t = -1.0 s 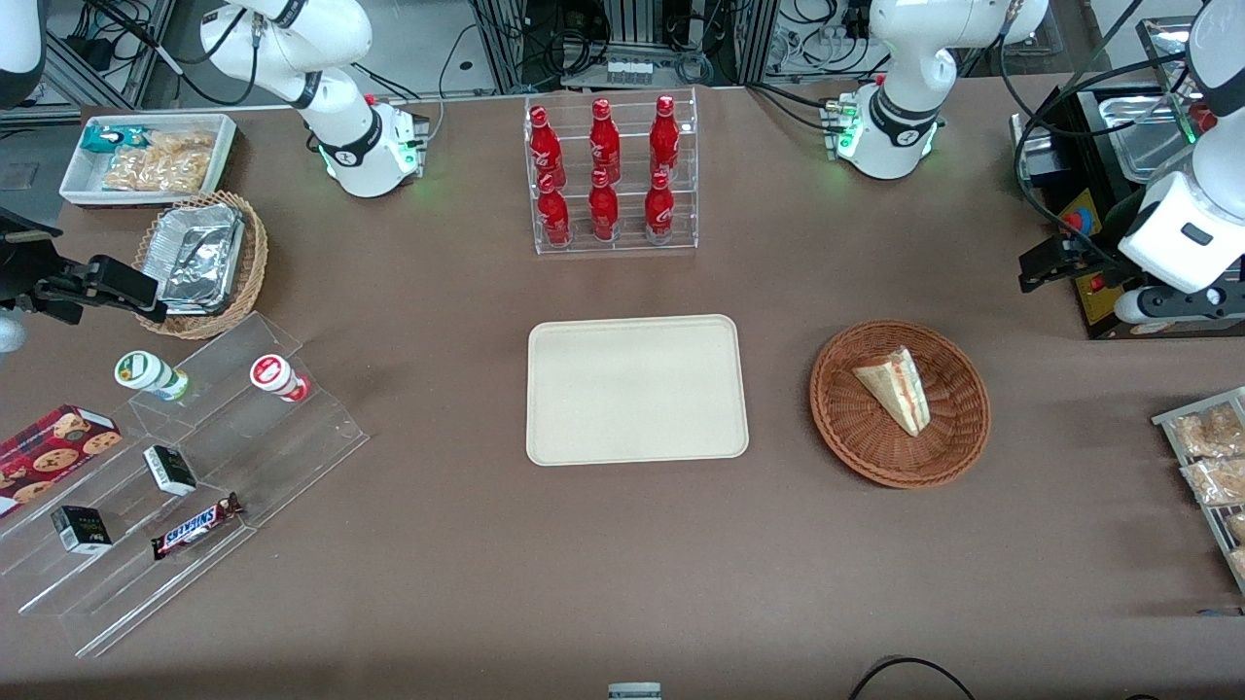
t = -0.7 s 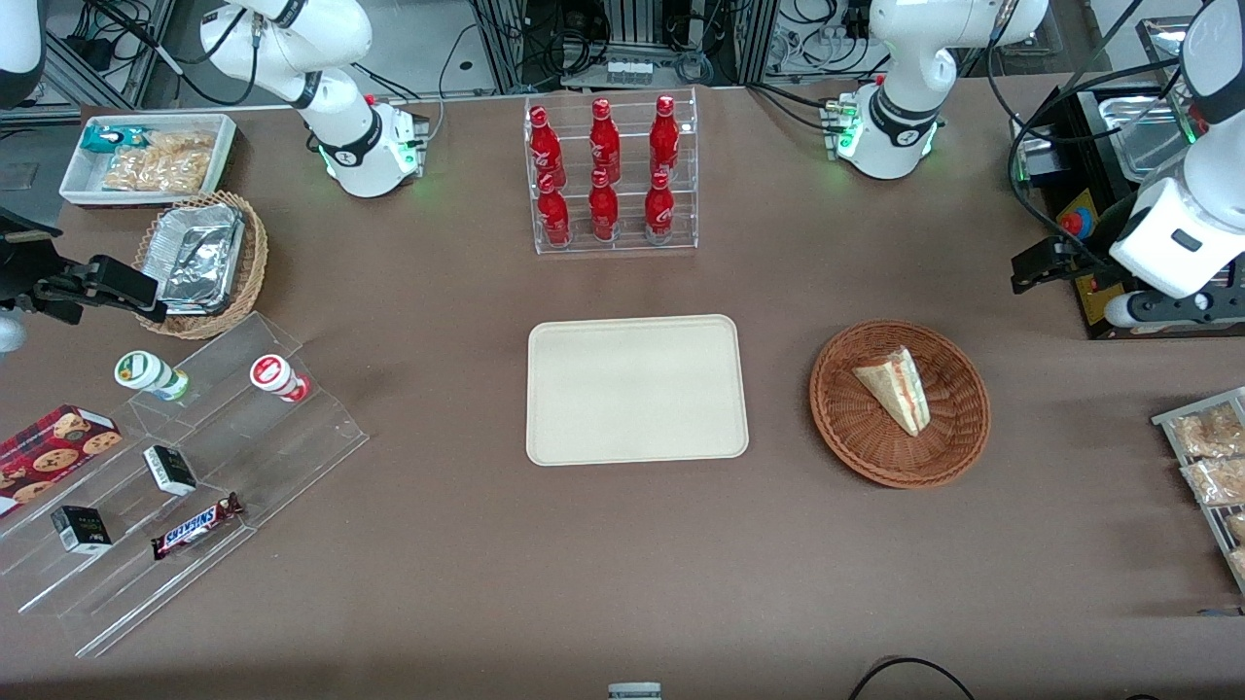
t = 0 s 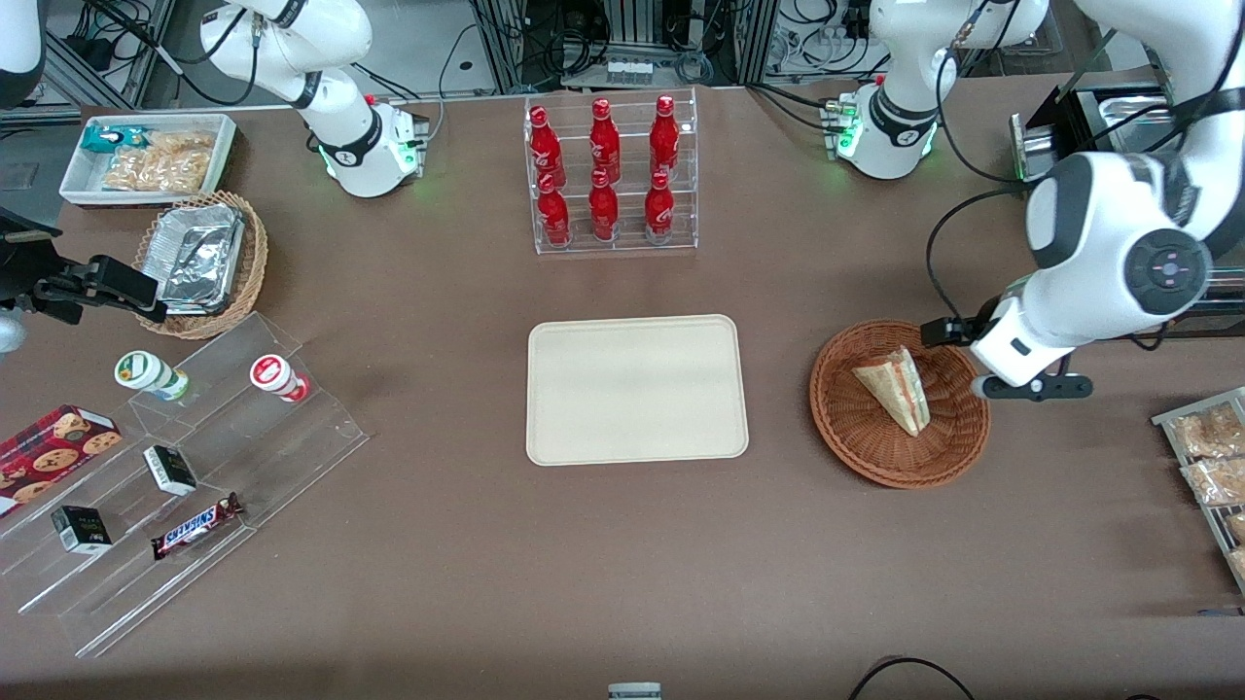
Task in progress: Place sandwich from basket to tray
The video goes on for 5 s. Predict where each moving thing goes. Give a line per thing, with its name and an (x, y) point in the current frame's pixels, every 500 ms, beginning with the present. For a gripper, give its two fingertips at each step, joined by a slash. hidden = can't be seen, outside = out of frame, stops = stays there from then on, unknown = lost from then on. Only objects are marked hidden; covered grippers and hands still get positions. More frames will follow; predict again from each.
triangular sandwich: (895, 389) (895, 389) (895, 389) (895, 389) (896, 390) (847, 392) (741, 388) (669, 381) (643, 376) stops
gripper: (930, 341)/(992, 340) (899, 361)/(952, 347) (879, 374)/(918, 343) (877, 387)/(914, 355) (887, 381)/(901, 369) (862, 372)/(870, 369) (732, 364)/(740, 363) (646, 357)/(654, 355) (630, 357)/(648, 353) (626, 361)/(680, 349) (741, 387)/(799, 365)

